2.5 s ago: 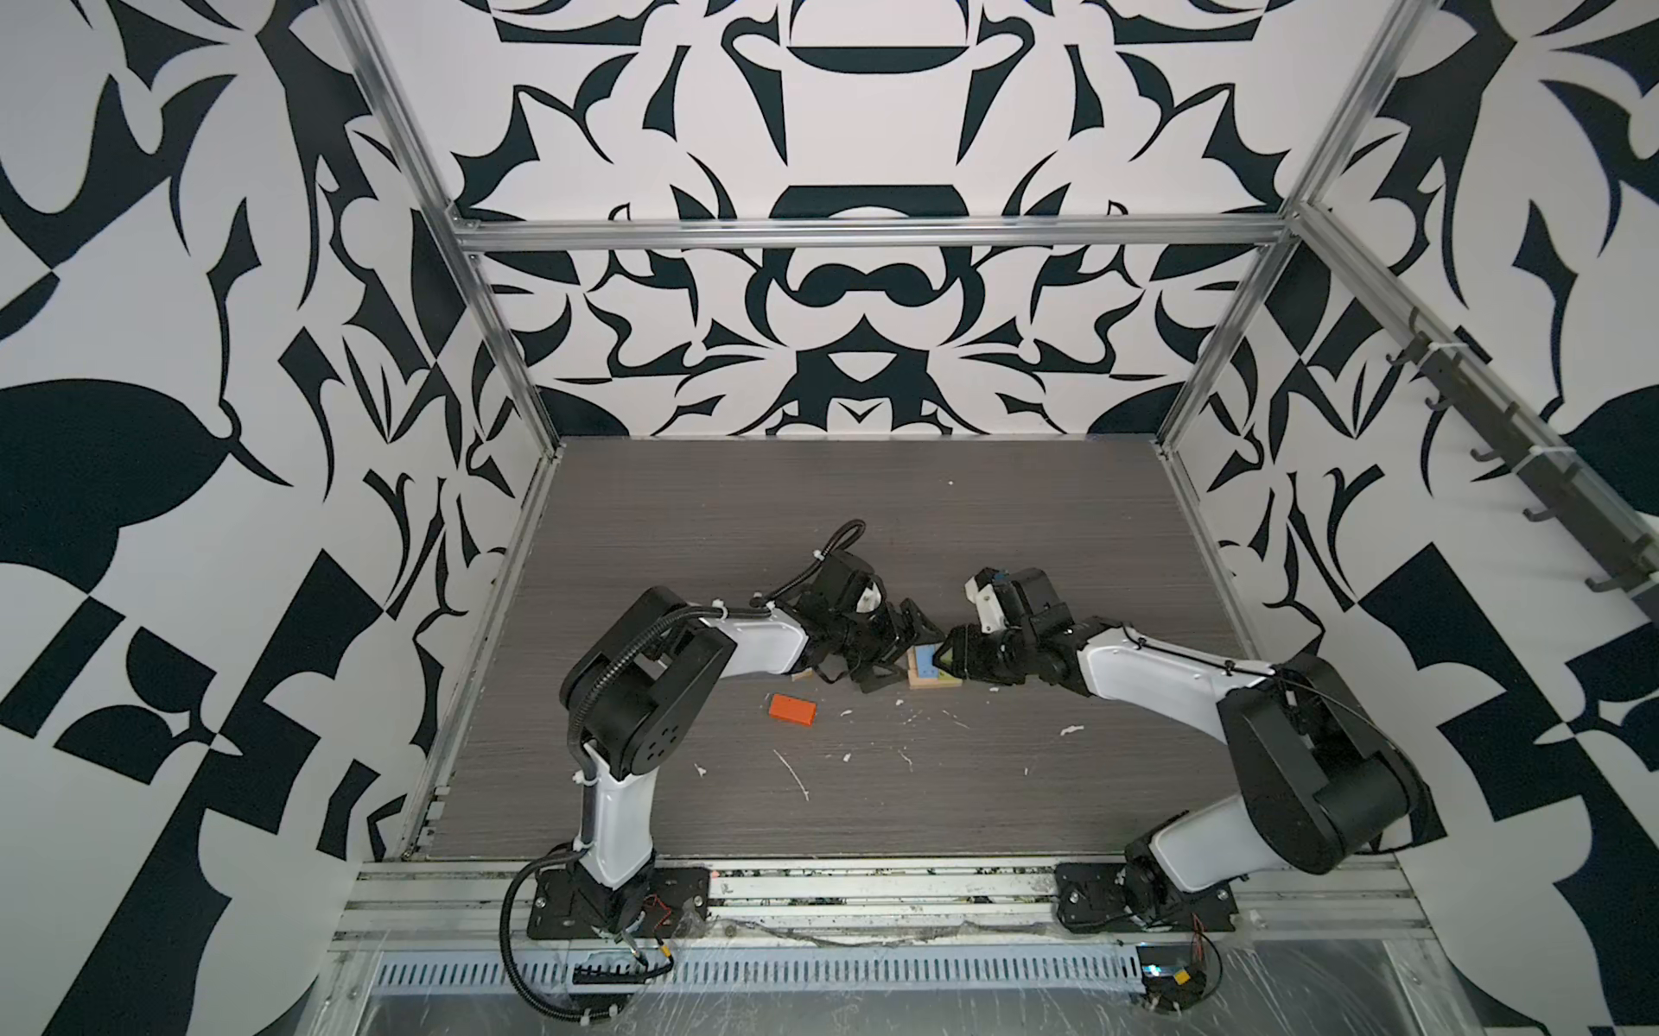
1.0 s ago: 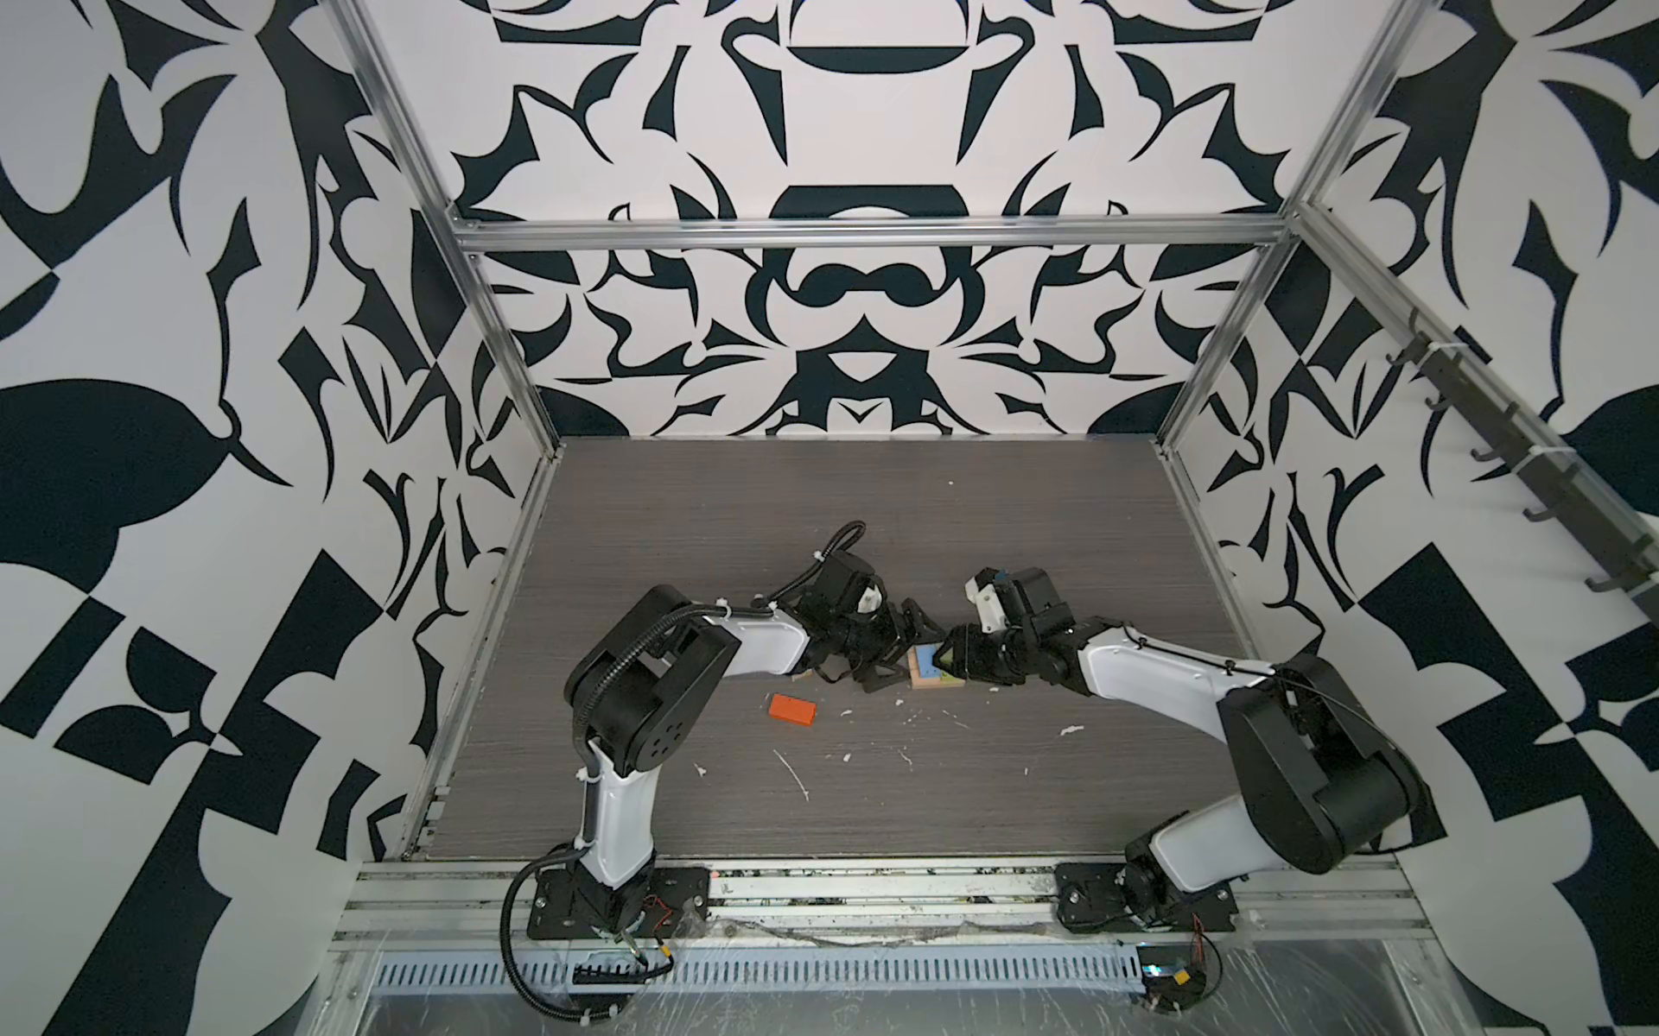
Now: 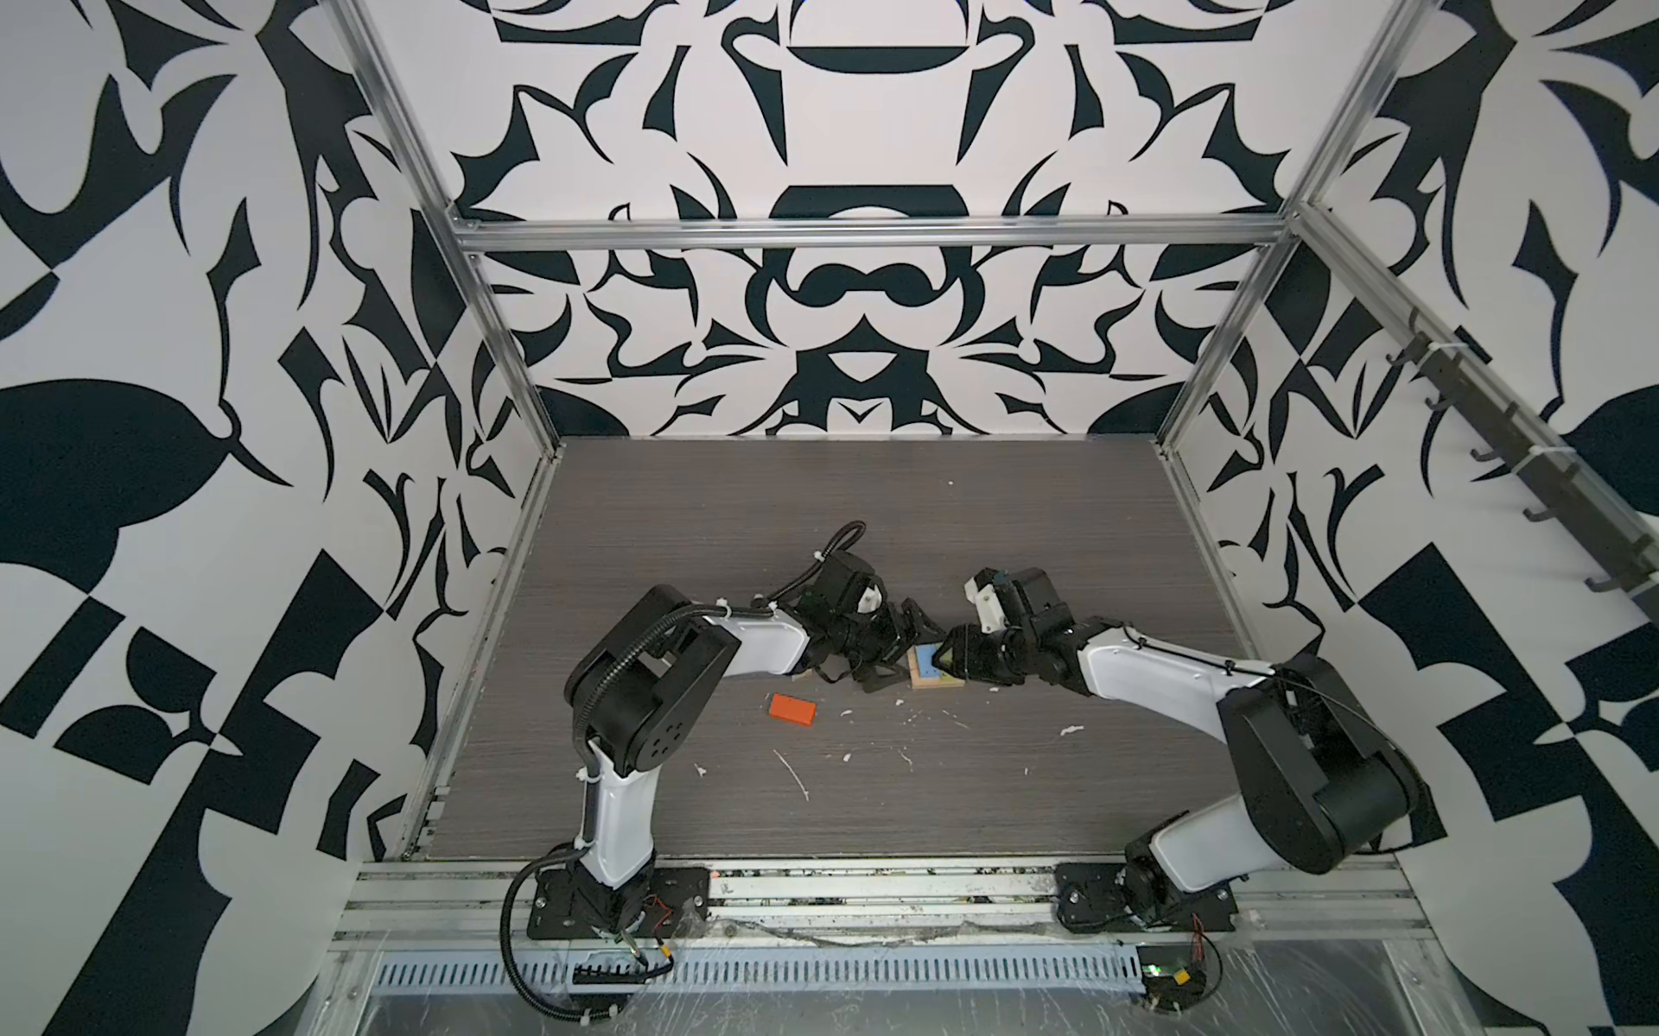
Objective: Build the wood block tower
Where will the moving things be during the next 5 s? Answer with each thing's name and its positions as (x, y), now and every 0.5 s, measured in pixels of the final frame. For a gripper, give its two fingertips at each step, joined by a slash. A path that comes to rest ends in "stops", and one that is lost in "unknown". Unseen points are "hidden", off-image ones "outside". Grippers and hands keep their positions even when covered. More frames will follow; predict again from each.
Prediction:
robot's left gripper: (911, 675)/(948, 639) (911, 675)/(948, 639) (911, 675)/(948, 639) (912, 677)/(949, 642) (908, 671)/(947, 637) (885, 652)/(931, 623) (801, 616)/(851, 586) (723, 629)/(773, 594) (717, 640)/(767, 603) (710, 656)/(759, 617) (709, 653)/(758, 615)
robot's right gripper: (931, 658)/(957, 664) (931, 659)/(956, 664) (932, 658)/(958, 663) (940, 650)/(966, 655) (942, 643)/(968, 647) (944, 619)/(973, 621) (903, 607)/(943, 602) (837, 631)/(880, 616) (801, 615)/(831, 605) (794, 635)/(820, 626) (803, 638)/(822, 631)

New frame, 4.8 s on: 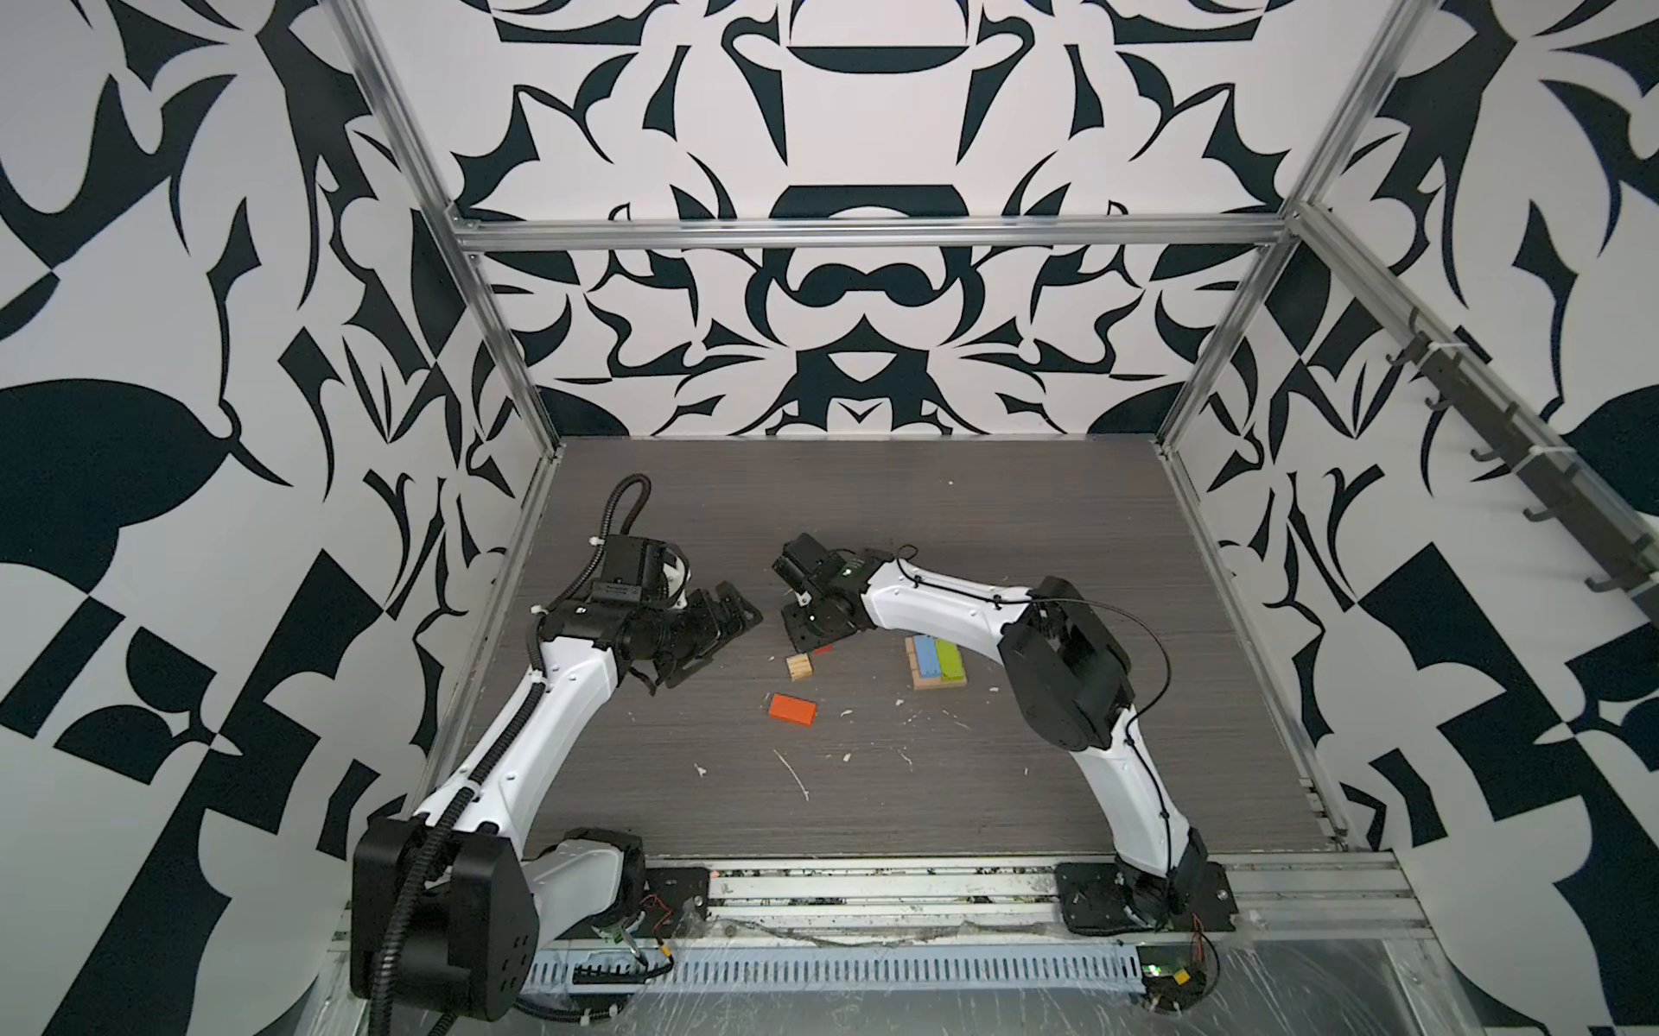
red arch block: hidden (822, 635) (814, 616) (816, 650) (821, 666) (824, 668) (825, 672) (828, 676) (833, 677) (838, 668) (836, 614)
robot's left gripper: (711, 655)/(759, 617) (705, 654)/(756, 615) (711, 647)/(759, 609) (717, 644)/(763, 605) (717, 644)/(763, 605) (718, 644)/(764, 605) (720, 649)/(766, 610) (722, 650)/(766, 610) (723, 649)/(767, 609) (729, 651)/(770, 610) (752, 636)/(782, 597)
robot's right gripper: (795, 637)/(817, 628) (805, 635)/(819, 629) (810, 617)/(816, 614) (825, 652)/(832, 650) (834, 673)/(844, 669) (821, 665)/(849, 658) (812, 663)/(842, 661) (823, 665)/(848, 661) (827, 668)/(851, 664) (830, 659)/(848, 657) (820, 594)/(835, 595)

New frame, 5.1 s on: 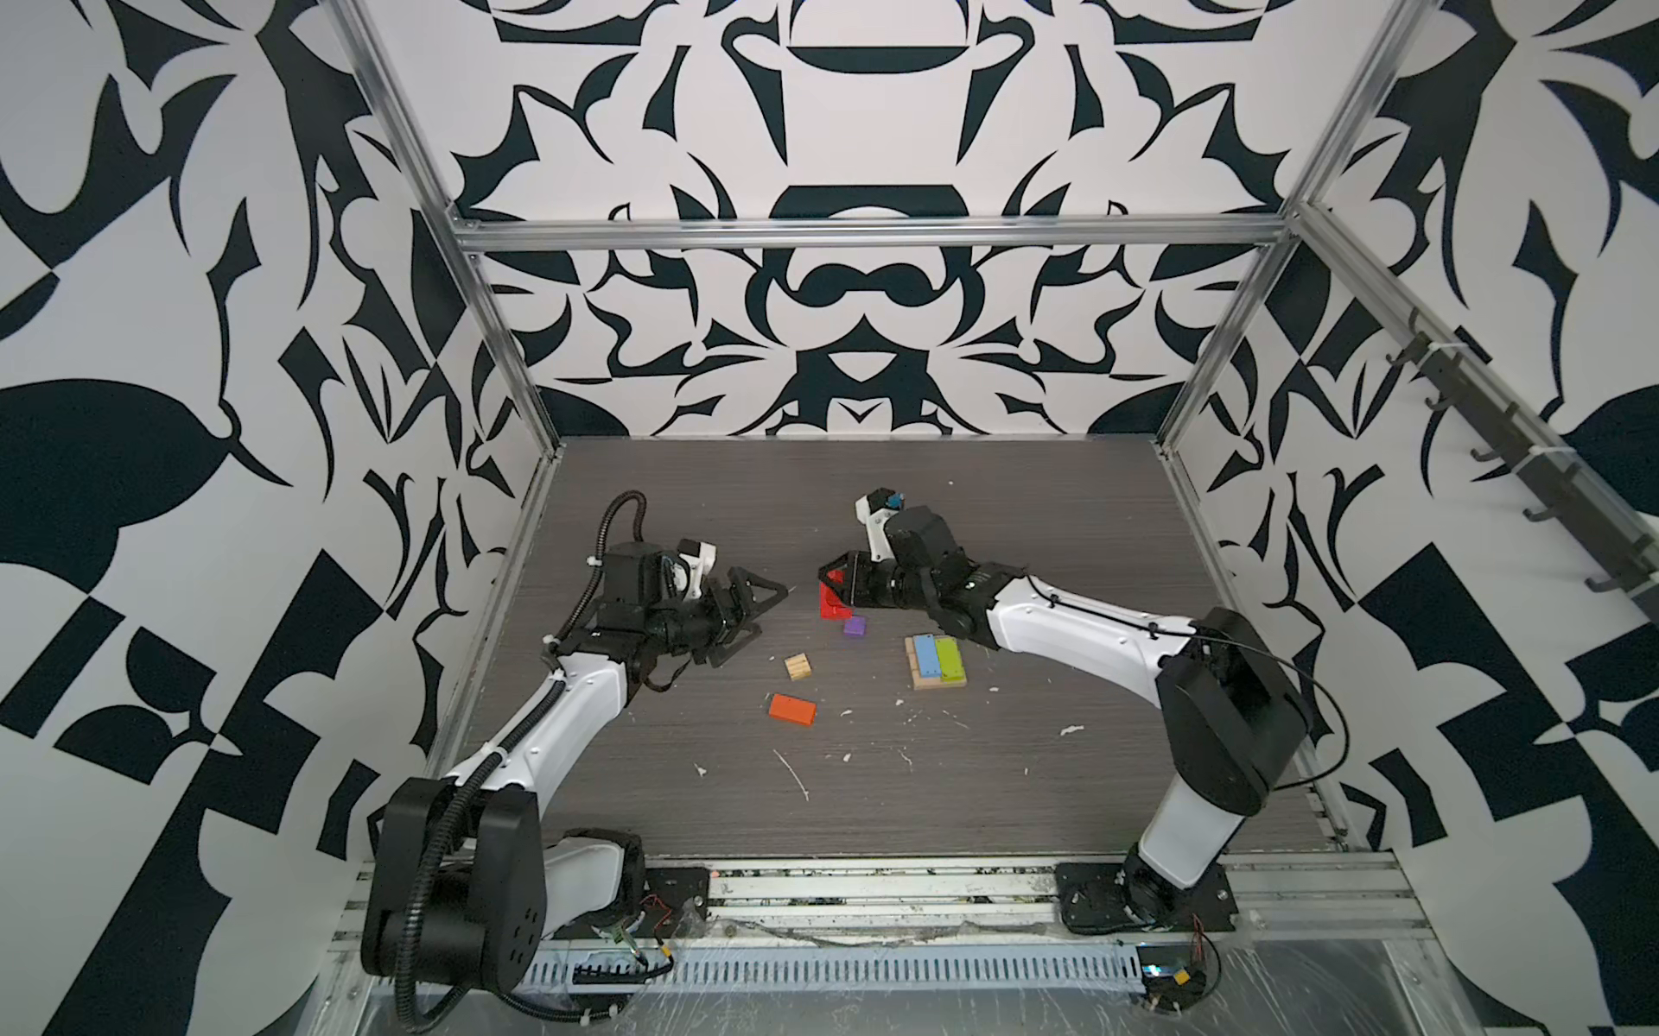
red arch block: (835, 596) (824, 536) (817, 496) (808, 488) (806, 487) (806, 494) (822, 515) (863, 555) (913, 610) (919, 699) (902, 739)
robot's left gripper: (759, 627)/(786, 591) (781, 573)/(793, 548) (801, 524)/(806, 503) (810, 511)/(813, 494) (813, 503)/(814, 491) (814, 506)/(816, 495) (820, 537)/(826, 529) (871, 573)/(884, 572) (901, 622)/(917, 632) (895, 711)/(910, 729) (879, 743)/(894, 762)
robot's right gripper: (820, 576)/(834, 577) (816, 508)/(823, 513) (802, 461)/(803, 468) (794, 458)/(793, 467) (792, 461)/(791, 470) (792, 461)/(790, 474) (838, 462)/(843, 479) (906, 501)/(918, 515) (960, 560)/(980, 576) (977, 584)/(1000, 601) (993, 602)/(1020, 621)

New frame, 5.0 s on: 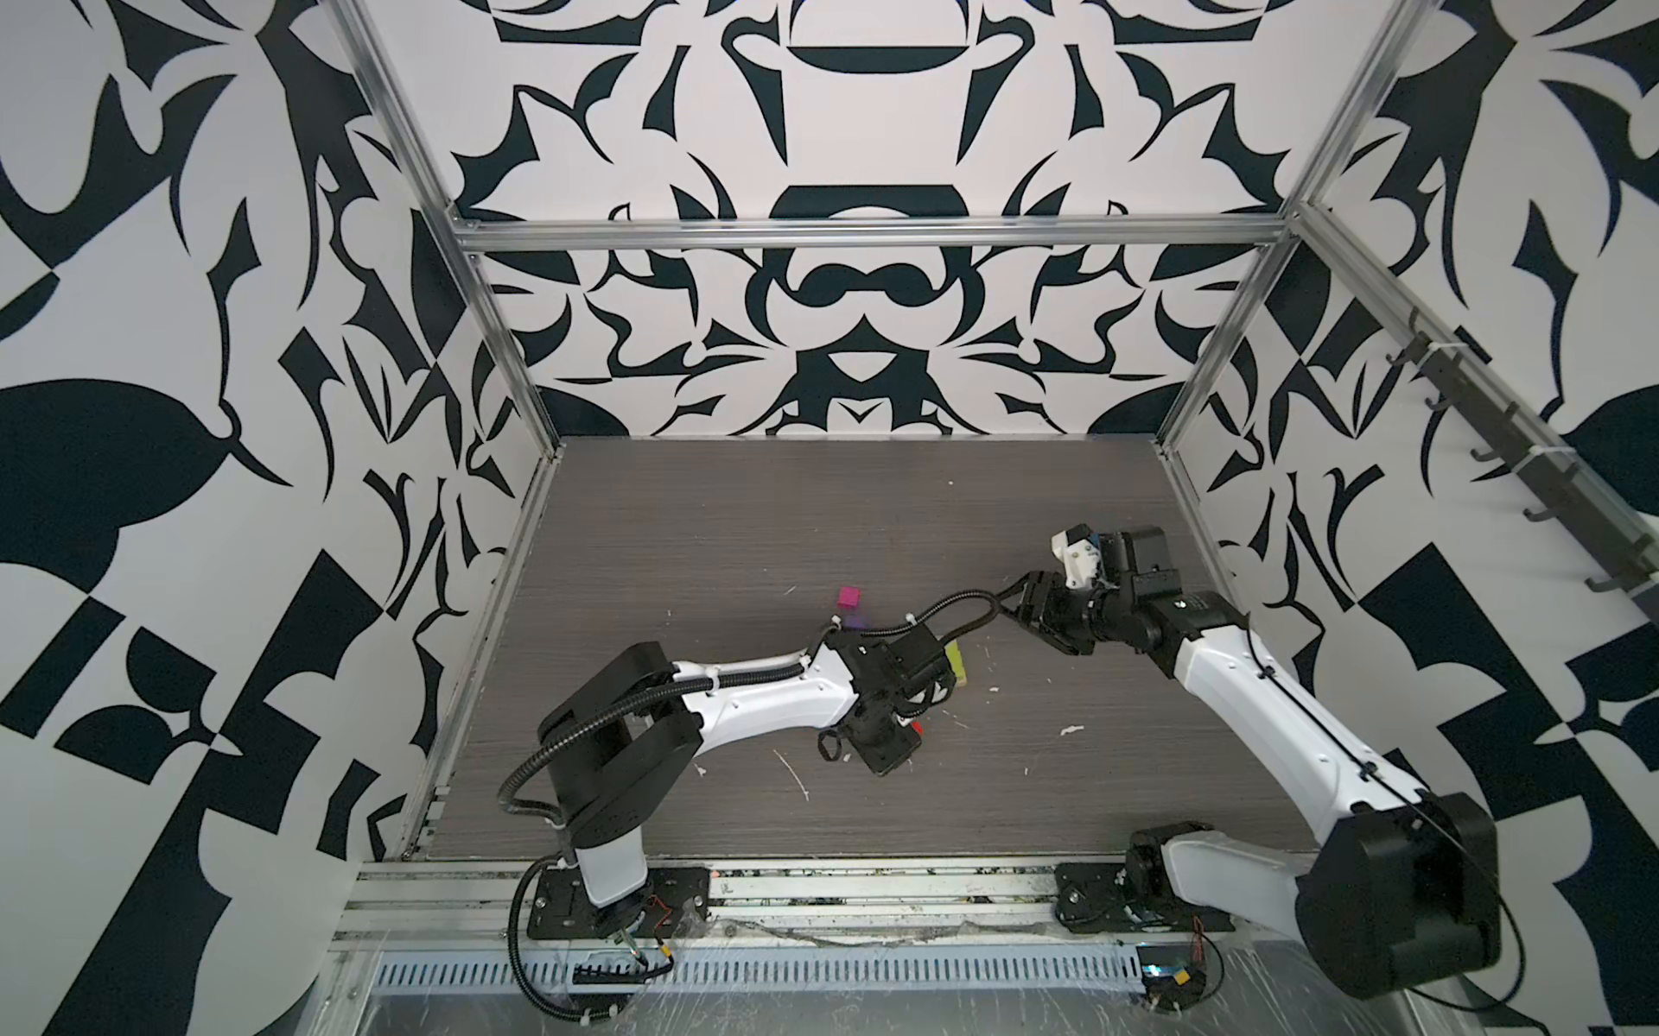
robot's left gripper: (879, 741)/(894, 760) (880, 746)/(895, 766) (868, 732)/(904, 776) (836, 680)/(894, 717) (769, 668)/(832, 669) (745, 677)/(805, 664) stops
robot's right gripper: (993, 602)/(1019, 621) (1000, 619)/(1029, 638) (992, 635)/(1026, 653) (945, 679)/(1005, 677) (899, 728)/(955, 701) (874, 755)/(924, 718) (868, 764)/(912, 729) (873, 759)/(910, 731) (879, 733)/(916, 712) (901, 674)/(941, 665) (922, 647)/(962, 643)

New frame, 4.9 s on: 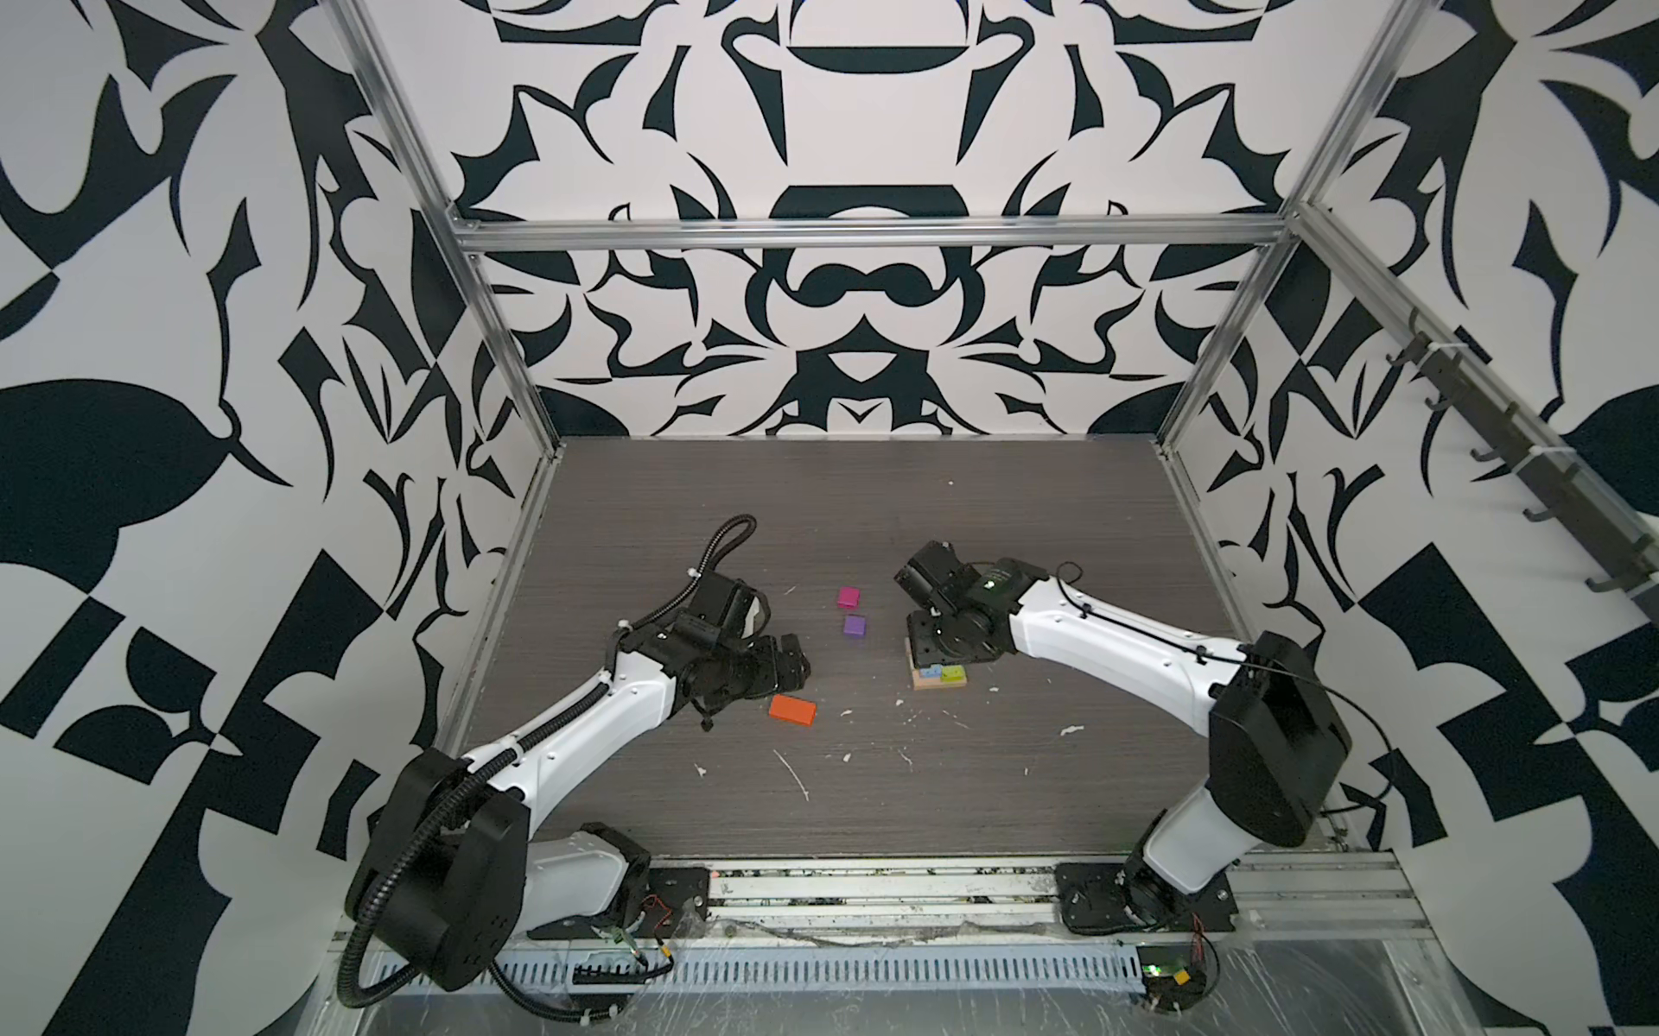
robot's left gripper: (749, 686)/(808, 670) (752, 687)/(810, 671) (752, 687)/(810, 671) (752, 687)/(811, 672) (752, 688)/(812, 672) (753, 688)/(812, 673) (753, 688)/(812, 673) (754, 689)/(813, 674) (756, 698)/(815, 685) (764, 715)/(825, 710) (811, 713)/(872, 715)
robot's right gripper: (920, 648)/(960, 644) (922, 647)/(961, 643) (920, 647)/(958, 643) (919, 649)/(957, 645) (918, 649)/(957, 644) (919, 648)/(957, 643) (919, 649)/(959, 645) (913, 651)/(964, 646) (906, 645)/(970, 637) (918, 616)/(984, 610) (937, 627)/(1005, 620)

